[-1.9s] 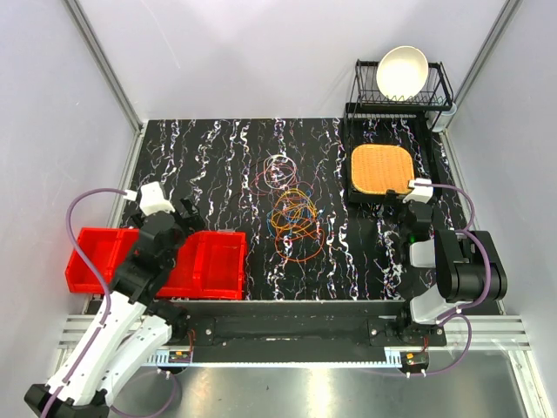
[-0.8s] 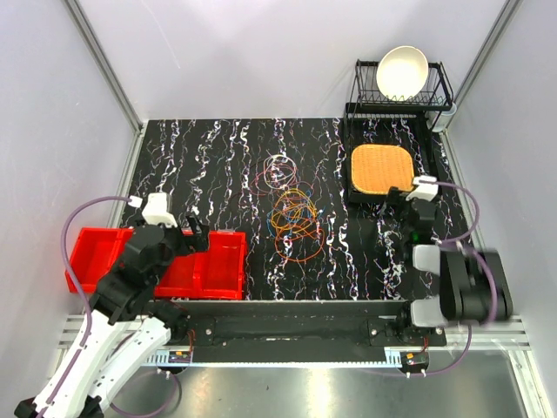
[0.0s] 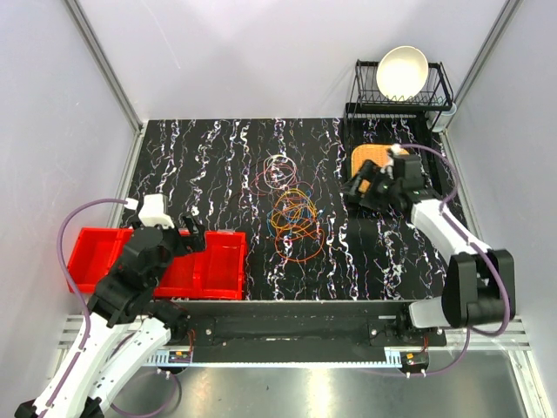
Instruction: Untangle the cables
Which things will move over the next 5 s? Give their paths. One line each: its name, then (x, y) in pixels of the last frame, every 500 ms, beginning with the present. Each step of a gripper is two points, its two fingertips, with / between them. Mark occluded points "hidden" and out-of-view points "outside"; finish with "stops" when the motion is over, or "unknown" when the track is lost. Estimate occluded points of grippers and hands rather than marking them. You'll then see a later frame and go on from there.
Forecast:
blue cable: (294, 212) (294, 212) (294, 212) (297, 174) (297, 157) (297, 164) (308, 161) (323, 152) (333, 144) (343, 136) (345, 135)
orange cable: (298, 235) (298, 235) (298, 235) (302, 227) (303, 205) (304, 198) stops
yellow cable: (293, 212) (293, 212) (293, 212) (298, 199) (302, 187) stops
robot's left gripper: (170, 228)/(203, 225) (170, 228)/(203, 225) (170, 228)/(203, 225) (170, 228)/(203, 225) (170, 228)/(203, 225) (208, 220)/(231, 217) (271, 209)/(297, 208) (305, 195)/(323, 193) (297, 197)/(309, 195) (294, 191)/(295, 191) (266, 196)/(282, 193)
robot's right gripper: (342, 190)/(360, 201) (315, 188)/(331, 193) (306, 193)/(317, 195) (305, 167)/(305, 167) (292, 92)/(292, 92) (294, 167)/(294, 167) (312, 124)/(312, 124) (326, 127)/(326, 127) (337, 119)/(337, 119) (348, 79)/(348, 79) (356, 72)/(356, 72)

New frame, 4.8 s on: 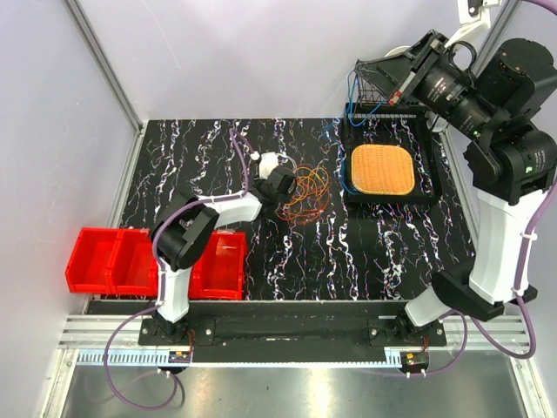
blue cable: (351, 131) (331, 144) (319, 158) (310, 183) (310, 183) (311, 181) (286, 190) (255, 197) (193, 202) (149, 206) (118, 221)
robot's left gripper: (269, 195)/(281, 193) (254, 183)/(275, 181) (246, 178)/(269, 186) (272, 182)/(291, 197) (290, 176)/(301, 184) (296, 167)/(296, 167) (233, 163)/(233, 163) (220, 154)/(220, 154) (150, 169)/(150, 169) (121, 181)/(121, 181) (69, 196)/(69, 196)
robot's right gripper: (358, 66)/(358, 66) (334, 104)/(334, 104) (317, 109)/(317, 109) (313, 111)/(313, 111) (315, 110)/(315, 110) (315, 117)/(315, 117) (292, 183)/(292, 183) (274, 203)/(281, 203) (283, 209)/(297, 209) (287, 218)/(299, 219) (286, 221)/(297, 222)

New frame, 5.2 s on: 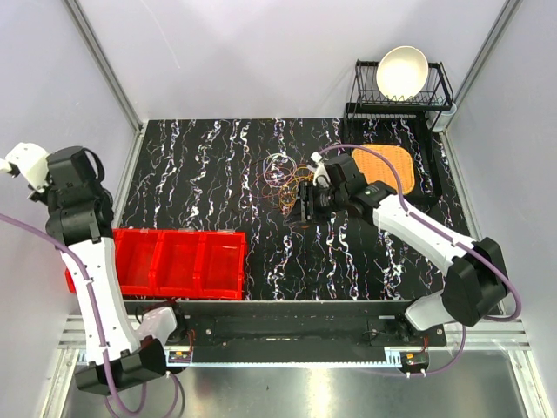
blue cable: (97, 231) (110, 247) (98, 242) (89, 240) (90, 250) (92, 253) (93, 254) (102, 253) (109, 254) stops
red compartment bin: (156, 263) (156, 263) (156, 263) (156, 263) (156, 263) (156, 263) (156, 263) (162, 259) (166, 256) stops
robot's left gripper: (60, 200)/(60, 200) (59, 236)/(59, 236) (39, 215)/(39, 215) (36, 219)/(36, 219) (57, 240)/(57, 240) (76, 253)/(79, 241) (65, 261)/(73, 227) (97, 285)/(88, 256) (93, 256)/(87, 225) (90, 257)/(94, 226) (160, 218)/(185, 204)
robot's right gripper: (286, 223)/(296, 224) (282, 223)/(291, 225) (280, 224)/(289, 226) (279, 225)/(288, 226) (279, 226)/(287, 228) (276, 230)/(284, 232) (276, 231)/(284, 232) (277, 233)/(285, 234) (276, 234)/(283, 235) (275, 234)/(282, 235) (297, 211)/(306, 213)

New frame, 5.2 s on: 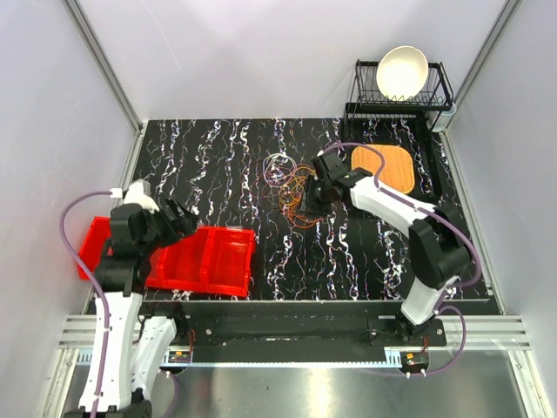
blue cable: (110, 255) (110, 255) (110, 255) (110, 255) (110, 255) (110, 255) (110, 258) (111, 263) stops
orange cable: (305, 201) (305, 201) (294, 183) (271, 144) (284, 139) (310, 175) (327, 169) (335, 173) (328, 168) (302, 163) (239, 205)
robot's left gripper: (172, 227)/(197, 216) (176, 231)/(201, 222) (174, 230)/(199, 222) (173, 230)/(197, 221) (179, 229)/(203, 222) (252, 216)/(278, 221) (293, 208)/(319, 212) (302, 198)/(315, 200) (306, 195)/(306, 195) (244, 121)/(244, 121) (208, 126)/(208, 126)
robot's right gripper: (297, 214)/(305, 216) (291, 213)/(296, 216) (290, 207)/(290, 207) (266, 128)/(266, 128) (282, 140)/(282, 140) (304, 165)/(304, 165) (334, 155)/(334, 155) (336, 162)/(336, 162) (339, 163)/(339, 163) (317, 178)/(317, 178) (286, 192)/(299, 193)

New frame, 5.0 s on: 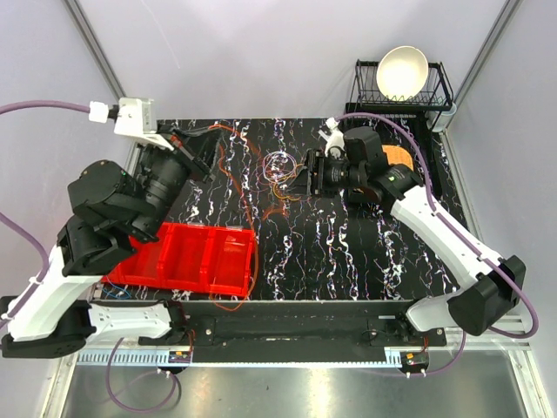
blue cable: (111, 266) (111, 266) (111, 266) (111, 266) (111, 266) (111, 266) (111, 266) (111, 266) (118, 265) (138, 259) (141, 257)
orange cable: (245, 207) (190, 181) (177, 185) (177, 211) (181, 232) (185, 251) (185, 255) (186, 258) (194, 258) (218, 257) (218, 257)
red compartment bin: (166, 256) (166, 256) (166, 256) (166, 256) (166, 256) (166, 256) (166, 256) (166, 256) (175, 256) (199, 254) (199, 254)
robot's left gripper: (217, 127)/(217, 127) (142, 124)/(142, 124) (144, 132)/(144, 132) (128, 163)/(128, 163) (154, 177)/(154, 177) (157, 203)/(157, 203) (174, 237)/(174, 237) (186, 246)/(186, 246) (203, 235)/(203, 235) (227, 237)/(228, 236) (210, 236)/(225, 219)
robot's right gripper: (286, 191)/(299, 193) (290, 197)/(305, 198) (291, 202)/(306, 203) (292, 203)/(306, 205) (291, 205)/(306, 207) (292, 209)/(307, 211) (292, 211)/(307, 212) (292, 216)/(307, 218) (291, 218)/(306, 220) (289, 218)/(305, 220) (282, 196)/(299, 198)

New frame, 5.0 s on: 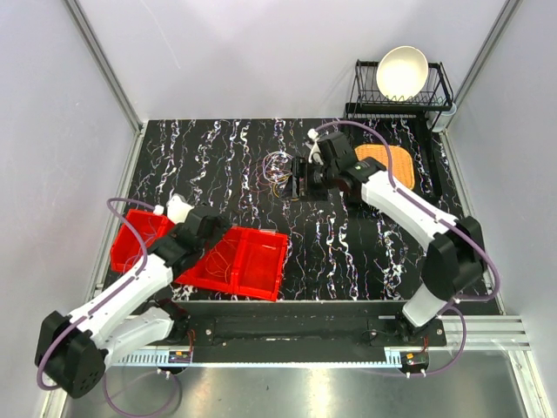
pink cable: (276, 175) (276, 175) (276, 175) (276, 175) (276, 169) (275, 156) (273, 148) (289, 148) (303, 148) (310, 151) (312, 152)
robot's left gripper: (211, 235)/(226, 219) (195, 223)/(218, 213) (186, 235)/(211, 233) (184, 233)/(209, 231) (184, 233)/(210, 231) (185, 234)/(210, 231) (188, 232)/(212, 230) (233, 215)/(255, 216) (265, 201)/(284, 202) (277, 195)/(289, 195) (281, 190)/(281, 190)
robot's right gripper: (282, 198)/(299, 200) (292, 190)/(310, 192) (292, 189)/(308, 196) (294, 186)/(307, 193) (300, 188)/(300, 188) (269, 84)/(269, 84) (276, 107)/(276, 107) (301, 128)/(301, 128) (309, 129)/(309, 129) (316, 131)/(316, 131) (320, 134)/(320, 134)

